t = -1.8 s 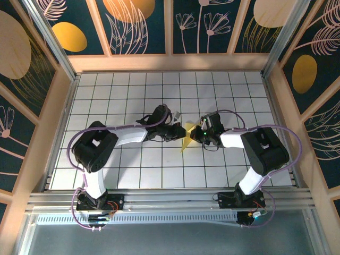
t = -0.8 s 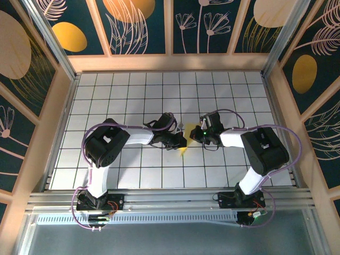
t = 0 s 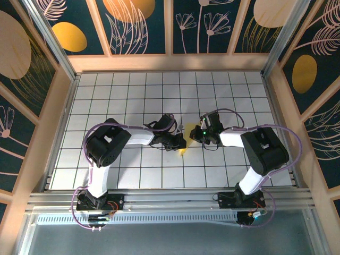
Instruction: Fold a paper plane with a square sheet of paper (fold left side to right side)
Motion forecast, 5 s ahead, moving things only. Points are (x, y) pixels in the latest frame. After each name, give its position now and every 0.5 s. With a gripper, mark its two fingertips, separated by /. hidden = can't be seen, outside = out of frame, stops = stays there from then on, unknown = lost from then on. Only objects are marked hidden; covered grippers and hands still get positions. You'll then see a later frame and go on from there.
robot's right gripper: (191, 136)/(191, 136) (191, 134)/(191, 134) (190, 138)/(190, 138) (191, 138)/(191, 138) (195, 132)/(195, 132) (198, 129)/(198, 129) (200, 124)/(200, 124) (209, 115)/(209, 115) (192, 132)/(192, 132) (188, 138)/(188, 138) (187, 138)/(187, 138)

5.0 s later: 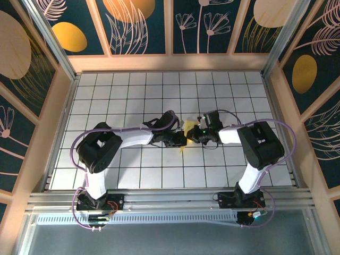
robot's left gripper: (186, 144)/(186, 144) (187, 146)/(187, 146) (185, 146)/(185, 146) (185, 149)/(185, 149) (185, 150)/(185, 150) (186, 151)/(186, 151) (186, 151)/(186, 151) (184, 155)/(184, 155) (182, 148)/(182, 148) (186, 146)/(186, 146) (186, 146)/(186, 146)

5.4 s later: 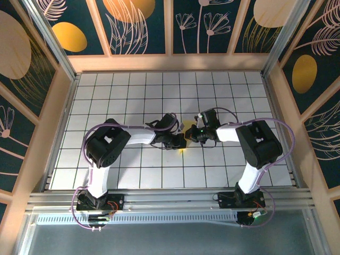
robot's left gripper: (185, 148)/(185, 148) (182, 153)/(182, 153) (181, 148)/(181, 148) (181, 149)/(181, 149) (181, 148)/(181, 148) (181, 148)/(181, 148) (182, 147)/(182, 147) (182, 147)/(182, 147) (182, 147)/(182, 147) (171, 126)/(178, 125) (150, 125)/(158, 121)
robot's right gripper: (185, 138)/(185, 138) (185, 138)/(185, 138) (185, 138)/(185, 138) (185, 137)/(185, 137) (184, 138)/(184, 138) (184, 142)/(184, 142) (188, 135)/(188, 135) (194, 125)/(194, 125) (202, 113)/(202, 113) (202, 104)/(210, 107) (186, 126)/(200, 129)

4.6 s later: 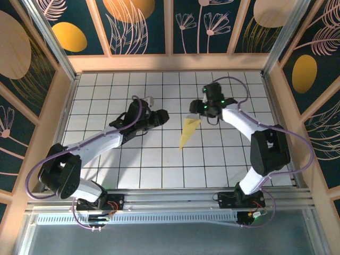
yellow folded paper: (189, 129) (187, 129) (185, 130) (180, 130) (179, 131) (179, 127) (167, 127) (171, 130) (177, 133) stops
robot's left gripper: (160, 118)/(168, 116) (150, 125)/(157, 121) (149, 125)/(156, 122) (145, 125)/(154, 120) (145, 125)/(153, 121) (142, 125)/(152, 120) (127, 123)/(136, 115) (131, 128)/(139, 121) (140, 130)/(146, 125) (147, 132)/(153, 127) (144, 128)/(151, 123)
robot's right gripper: (193, 109)/(203, 111) (185, 128)/(200, 130) (179, 125)/(195, 126) (174, 126)/(187, 124) (177, 129)/(186, 127) (184, 125)/(184, 125) (168, 121)/(168, 121) (180, 130)/(180, 130) (180, 129)/(181, 129) (181, 130)/(186, 131) (177, 128)/(183, 128)

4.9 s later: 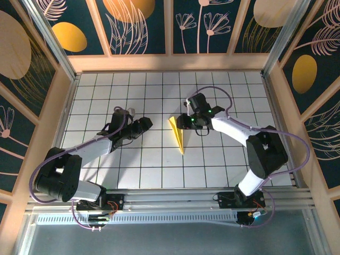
yellow folded paper: (177, 133) (177, 133) (177, 133) (178, 133) (178, 133) (181, 125) (180, 113) (178, 109) (175, 108) (175, 110) (176, 112)
robot's left gripper: (144, 129)/(151, 123) (142, 129)/(150, 123) (142, 130)/(149, 124) (141, 129)/(149, 124) (141, 130)/(149, 124) (134, 123)/(143, 116) (115, 120)/(129, 112) (110, 123)/(127, 117) (111, 126)/(128, 121) stops
robot's right gripper: (179, 125)/(185, 125) (176, 137)/(182, 136) (177, 138)/(181, 138) (178, 140)/(180, 139) (179, 141)/(180, 141) (181, 133)/(182, 133) (181, 112)/(181, 112) (179, 114)/(179, 114) (176, 114)/(176, 114) (176, 117)/(177, 117) (176, 118)/(179, 118)

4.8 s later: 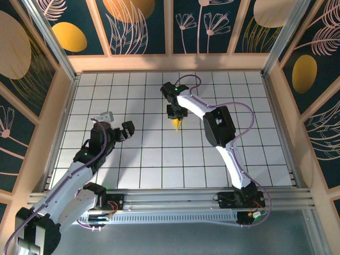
robot's right gripper: (176, 118)/(178, 118) (175, 118)/(180, 118) (173, 120)/(179, 120) (172, 118)/(178, 118) (173, 119)/(178, 118) (175, 120)/(180, 119) (176, 122)/(180, 120) (179, 125)/(183, 124) (179, 125)/(180, 124) (178, 120)/(178, 120) (176, 116)/(176, 116)

